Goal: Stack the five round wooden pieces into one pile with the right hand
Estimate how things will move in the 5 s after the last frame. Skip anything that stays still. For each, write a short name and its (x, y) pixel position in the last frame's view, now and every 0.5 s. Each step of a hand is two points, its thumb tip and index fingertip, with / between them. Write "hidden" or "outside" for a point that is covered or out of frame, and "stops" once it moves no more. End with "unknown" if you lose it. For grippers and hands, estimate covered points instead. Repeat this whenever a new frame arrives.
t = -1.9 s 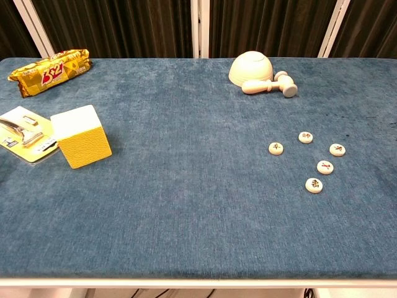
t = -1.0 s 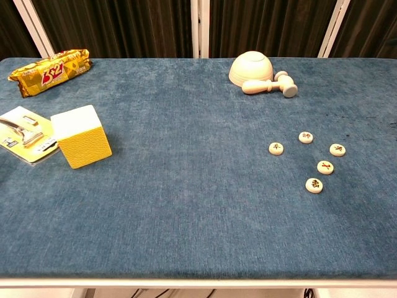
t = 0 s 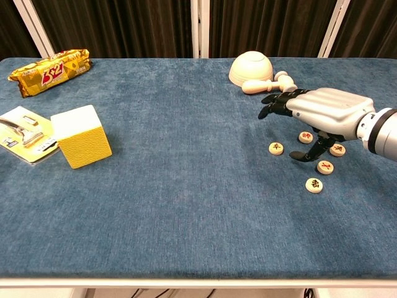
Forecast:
round wooden piece with black character: (276, 148) (276, 148) (278, 150) (286, 144) (306, 129) (311, 131) (310, 132) stops
right robot hand: (292, 155)/(260, 117) (285, 159)/(264, 136) (285, 157)/(272, 144) (292, 150)/(281, 138) (312, 136)/(301, 123) (317, 137)/(306, 124) (316, 139)/(305, 126) (313, 139)/(300, 124) (337, 138)/(320, 120) (353, 151)/(335, 132) (347, 158)/(329, 138)

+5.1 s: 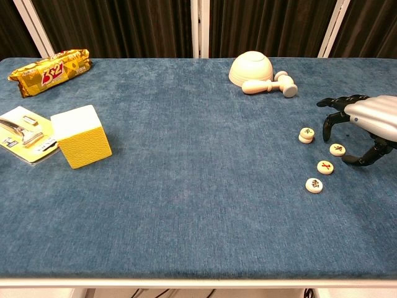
round wooden piece with dark character: (337, 150) (338, 149) (327, 129) (314, 128) (310, 128) stops
round wooden piece with red character: (325, 167) (325, 167) (325, 167) (325, 167) (325, 167) (325, 167) (325, 167) (325, 167) (326, 168) (324, 158) (318, 131)
right robot hand: (344, 158)/(326, 139) (343, 157)/(331, 142) (331, 137)/(320, 123) (319, 135)/(308, 122) (315, 135)/(304, 122) (313, 137)/(298, 120) (320, 129)/(301, 107) (346, 174)/(321, 150) (336, 178)/(316, 159) (330, 166)/(317, 152) (323, 140)/(311, 124)

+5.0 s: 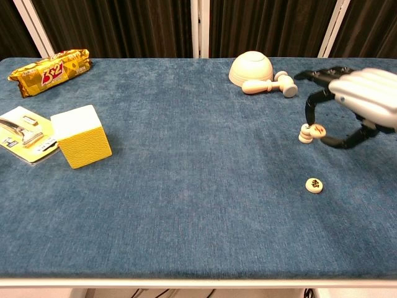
round wooden piece with red character: (318, 131) (311, 121) (313, 124) (313, 125) stops
round wooden piece with black character: (314, 186) (314, 186) (314, 186) (314, 186) (314, 186) (314, 186) (314, 186) (314, 186) (315, 183) (315, 161) (315, 117)
right robot hand: (323, 140)/(311, 124) (317, 128)/(306, 115) (319, 130)/(308, 118) (318, 132)/(306, 119) (316, 133)/(302, 118) (321, 141)/(292, 110) (331, 171)/(299, 144) (330, 192)/(304, 172) (324, 193)/(307, 178) (321, 169)/(308, 154) (321, 125)/(309, 111)

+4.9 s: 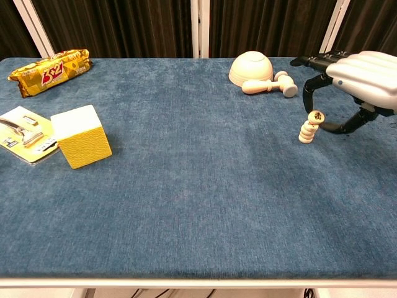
right robot hand: (322, 125)/(310, 111) (320, 125)/(309, 111) (320, 126)/(309, 113) (320, 128)/(310, 115) (319, 128)/(309, 116) (321, 129)/(302, 105) (328, 133)/(304, 105) (333, 138)/(314, 116) (331, 140)/(313, 118) (330, 140)/(313, 118) (327, 133)/(305, 109)

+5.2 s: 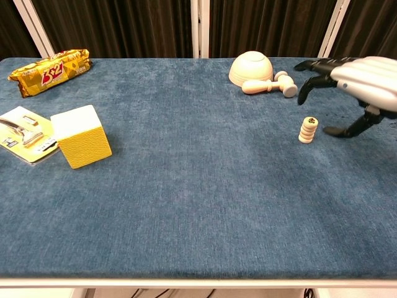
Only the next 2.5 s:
right robot hand: (325, 130)/(300, 103) (328, 151)/(301, 126) (330, 150)/(304, 127) (331, 150)/(307, 126) (332, 149)/(307, 126) outside

